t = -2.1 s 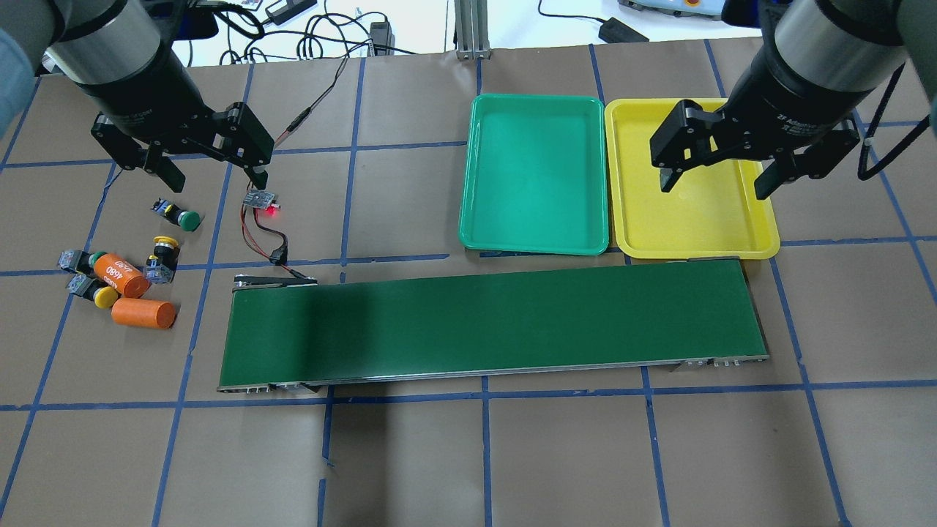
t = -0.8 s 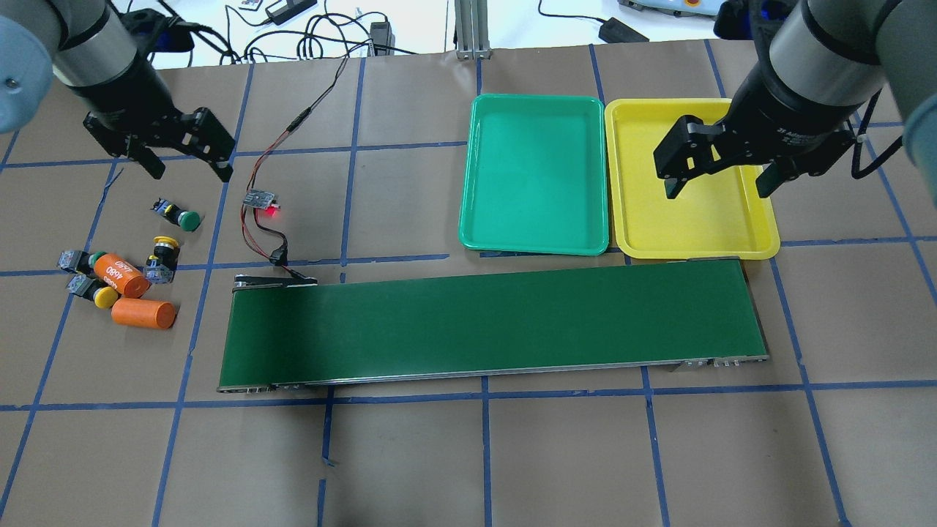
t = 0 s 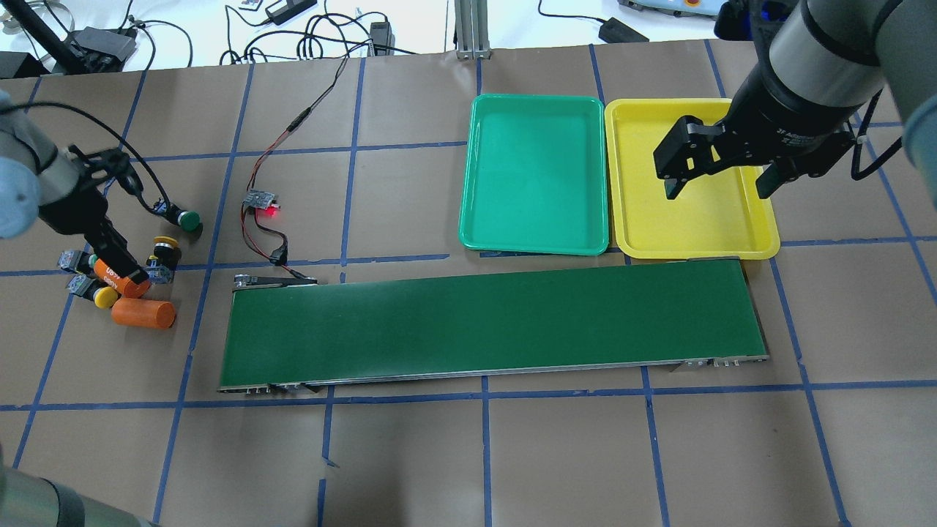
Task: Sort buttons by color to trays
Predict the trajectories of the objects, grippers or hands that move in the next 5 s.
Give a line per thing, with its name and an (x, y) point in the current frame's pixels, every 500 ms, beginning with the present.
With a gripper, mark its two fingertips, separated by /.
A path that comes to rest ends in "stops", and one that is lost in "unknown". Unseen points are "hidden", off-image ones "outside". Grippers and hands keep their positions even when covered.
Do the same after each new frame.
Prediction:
plain orange cylinder: (143, 313) (143, 317) (141, 321) (141, 321) (141, 320) (141, 319) (141, 314) (156, 295) (199, 286) (260, 314) (275, 329)
robot's left gripper: (123, 248)/(145, 278) (155, 275)/(161, 317) (149, 276)/(153, 320) (144, 280)/(146, 323) (144, 295)/(145, 336) (155, 305)/(155, 345) (161, 301)/(163, 324) (162, 281)/(166, 306) (244, 268)/(248, 296) (286, 303)/(290, 331) (276, 288)/(283, 335)

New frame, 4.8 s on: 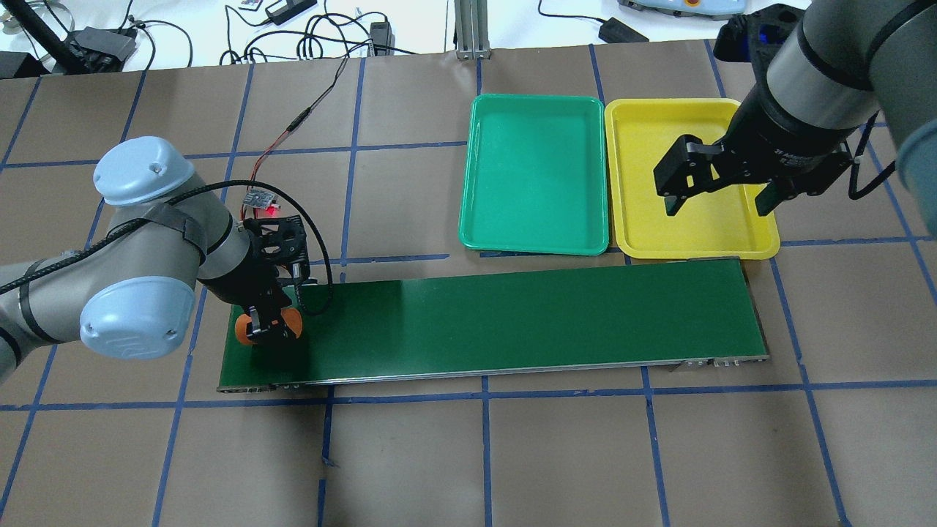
plain orange cylinder: (269, 326) (285, 334) (296, 334) (307, 334) (318, 333) (328, 333) (339, 331) (349, 331) (357, 329) (370, 329) (382, 329)
orange cylinder marked 4680: hidden (120, 274) (120, 274) (120, 274) (121, 273) (122, 271) (120, 270) (115, 266) (137, 256) (228, 281) (252, 303)
robot's left gripper: (286, 305)/(290, 339) (222, 250)/(231, 298) (141, 211)/(131, 258) (124, 228)/(104, 273) (125, 246)/(105, 290) (130, 253)/(113, 294) (136, 262)/(128, 287) (126, 260)/(120, 285) (164, 253)/(157, 280) (237, 274)/(233, 303) (268, 290)/(266, 318)
robot's right gripper: (671, 208)/(755, 209) (672, 212)/(755, 212) (670, 217)/(753, 218) (670, 222)/(753, 222) (672, 232)/(755, 231) (710, 232)/(798, 225) (707, 224)/(795, 218) (709, 210)/(798, 204) (709, 220)/(797, 214) stops

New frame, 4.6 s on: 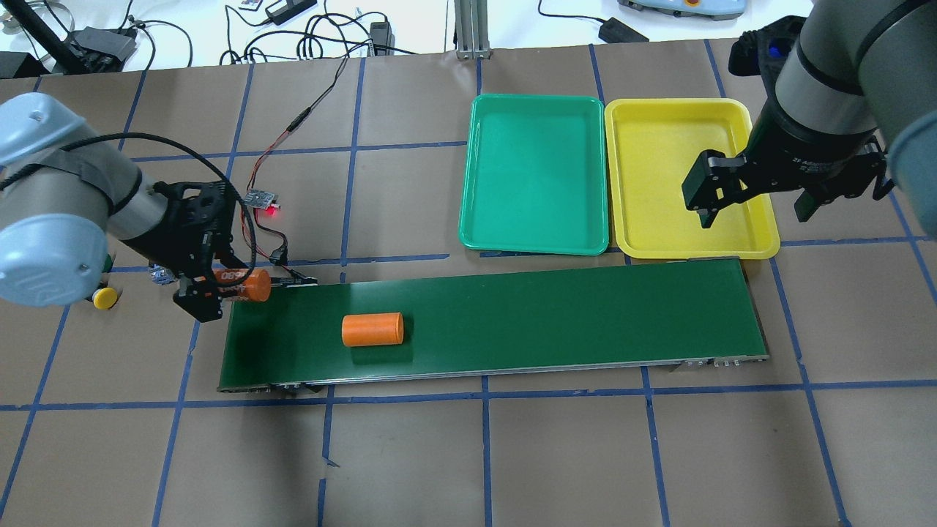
plain orange cylinder: (372, 329) (383, 329) (394, 328) (407, 328) (413, 327) (424, 326) (440, 325) (449, 325) (463, 324) (473, 323) (484, 322)
orange cylinder marked 4680: (239, 284) (254, 306) (269, 328) (281, 341) (287, 342) (297, 342) (313, 341) (322, 339) (335, 338) (346, 338) (356, 336)
yellow push button: (162, 261) (162, 261) (162, 261) (162, 261) (162, 261) (162, 261) (162, 261) (163, 260) (164, 256) (189, 247) (250, 297)
robot's left gripper: (244, 275)/(240, 304) (269, 292)/(267, 320) (264, 290)/(265, 332) (198, 223)/(217, 267) (148, 208)/(187, 229) (116, 239)/(167, 243) (118, 268)/(168, 263) (139, 275)/(187, 264) (157, 273)/(174, 269) (179, 262)/(198, 258) (238, 318)/(258, 315)
robot's right gripper: (707, 220)/(795, 215) (708, 224)/(796, 218) (705, 224)/(792, 218) (706, 226)/(794, 220) (705, 225)/(794, 220) (707, 230)/(794, 225) (705, 242)/(791, 237) (702, 247)/(788, 242) (702, 250)/(787, 245) (701, 254)/(786, 250) (697, 246)/(781, 243)

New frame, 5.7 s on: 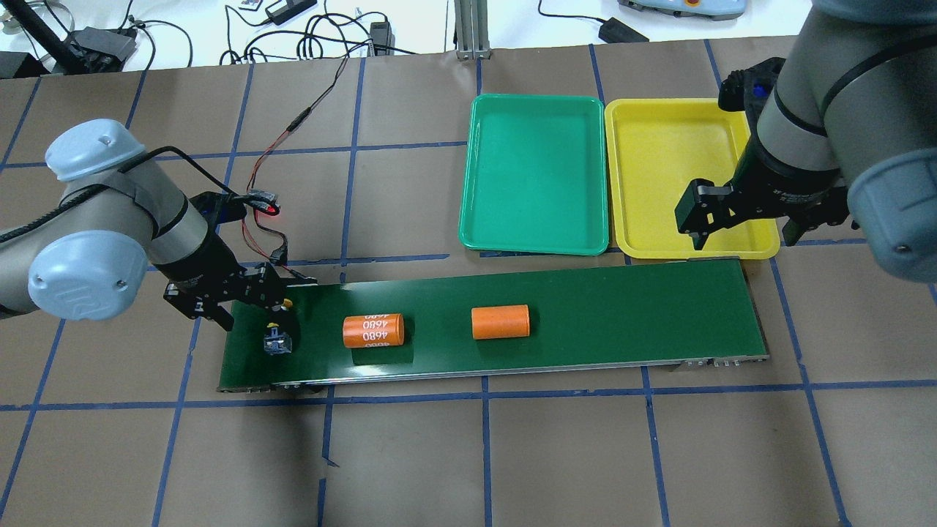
plain orange cylinder: (501, 322) (512, 321) (524, 321) (536, 320) (548, 318) (560, 317) (572, 317) (584, 316) (597, 316) (609, 315) (621, 315)
orange cylinder marked 4680: (373, 331) (384, 328) (396, 326) (407, 324) (419, 323) (432, 322) (444, 321) (456, 321) (468, 320) (481, 320) (494, 319)
yellow push button: (280, 326) (290, 325) (301, 324) (312, 324) (324, 324) (336, 323) (348, 322) (359, 321) (371, 320) (384, 320) (396, 319)
green push button: hidden hidden (177, 215) (177, 215) (177, 215) (185, 217) (198, 220) (211, 223) (230, 244) (254, 280) (277, 315)
robot's left gripper: (238, 328)/(281, 320) (185, 225)/(241, 213) (146, 169)/(195, 156) (134, 190)/(180, 175) (148, 209)/(192, 192) (155, 226)/(199, 209) (167, 223)/(190, 214) (191, 227)/(207, 222) (241, 247)/(260, 245) (267, 310)/(285, 310) (254, 307)/(288, 307)
robot's right gripper: (699, 243)/(782, 239) (697, 242)/(780, 240) (696, 241)/(778, 239) (699, 246)/(781, 243) (700, 253)/(782, 250) (698, 259)/(780, 256) (678, 264)/(757, 264) (651, 254)/(727, 258) stops

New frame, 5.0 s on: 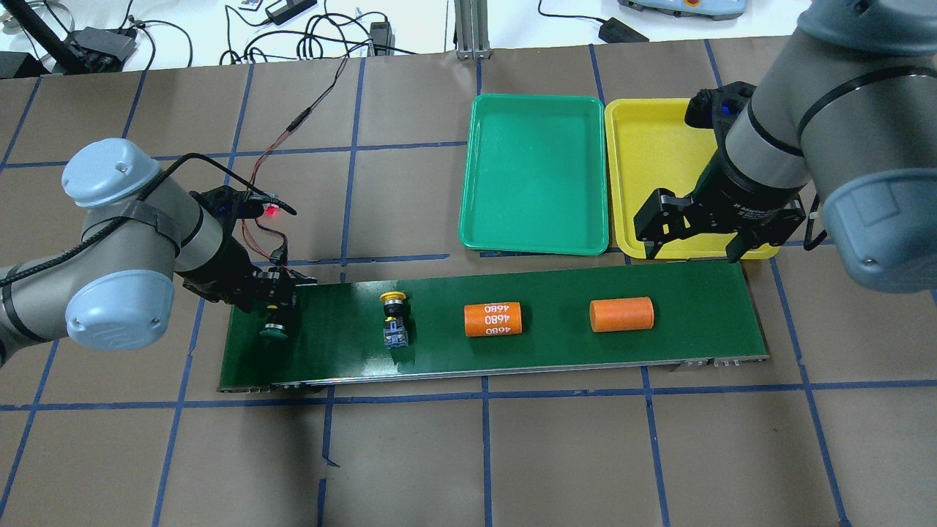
plain orange cylinder: (621, 315) (631, 313) (646, 313) (653, 312) (667, 311) (682, 309) (696, 309) (708, 309) (714, 307) (728, 307) (738, 307)
orange cylinder marked 4680: (493, 319) (503, 319) (517, 318) (524, 316) (538, 316) (552, 315) (565, 314) (577, 313) (584, 313) (597, 312) (608, 311)
yellow push button: (395, 319) (405, 318) (418, 318) (426, 318) (439, 317) (453, 315) (465, 315) (477, 315) (485, 313) (496, 313) (506, 313)
green push button: (277, 315) (287, 313) (301, 313) (309, 312) (322, 311) (335, 311) (348, 310) (359, 309) (367, 309) (379, 307) (388, 307)
yellow push button: hidden (94, 291) (94, 291) (94, 291) (95, 292) (97, 292) (96, 291) (94, 287) (114, 271) (217, 285) (252, 305)
robot's left gripper: (257, 309)/(288, 309) (167, 248)/(223, 246) (79, 246)/(132, 232) (65, 278)/(114, 260) (74, 290)/(120, 272) (86, 304)/(123, 289) (86, 305)/(120, 291) (91, 298)/(114, 289) (133, 271)/(157, 270) (228, 294)/(252, 302) (265, 321)/(287, 328)
robot's right gripper: (651, 252)/(726, 256) (652, 250)/(727, 255) (655, 250)/(730, 255) (653, 250)/(728, 256) (651, 251)/(724, 257) (647, 252)/(720, 259) (642, 246)/(713, 254) (623, 255)/(693, 262) (587, 261)/(657, 267) (544, 264)/(611, 269) (503, 289)/(566, 292)

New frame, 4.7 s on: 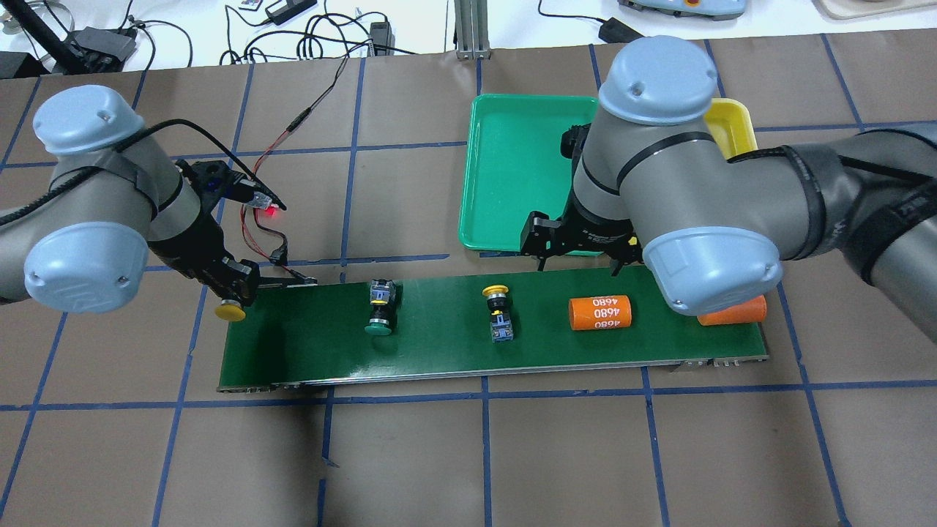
plain orange cylinder: (731, 307) (742, 307) (750, 306) hidden hidden hidden (824, 312) stops
orange cylinder marked 4680: (600, 312) (613, 311) (624, 310) (638, 310) (650, 309) (658, 308) (669, 307) (686, 307) (698, 306) (708, 305) (718, 305)
yellow push button: (499, 313) (511, 312) (522, 312) (530, 305) (556, 271) (614, 209) (671, 162) (699, 183) (693, 196) hidden hidden
green push button: (381, 307) (392, 307) (403, 306) (415, 305) (428, 304) (437, 304) (447, 303) (464, 302) (475, 302) (485, 301) (494, 300)
yellow push button: (234, 294) (264, 312) (288, 324) (302, 324) (314, 324) (323, 324) (333, 323) (349, 322) (361, 321) (371, 320) (380, 319)
green push button: hidden hidden (85, 262) (85, 262) (85, 262) (85, 262) (85, 262) (87, 262) (88, 259) (102, 247) (123, 232)
robot's left gripper: (244, 309)/(267, 316) (275, 322)/(297, 330) (259, 303)/(303, 319) (182, 232)/(236, 241) (88, 199)/(138, 203) (60, 212)/(91, 235) (65, 238)/(79, 271) (74, 248)/(84, 280) (86, 261)/(93, 279) (85, 235)/(99, 246) (150, 240)/(175, 241)
robot's right gripper: (526, 270)/(592, 276) (491, 301)/(553, 303) (498, 327)/(557, 327) (517, 318)/(552, 319) (529, 269)/(551, 271) (626, 172)/(648, 175) (690, 167)/(711, 169) (689, 177)/(722, 179) (647, 168)/(705, 174) (546, 222)/(609, 226) (498, 276)/(559, 283)

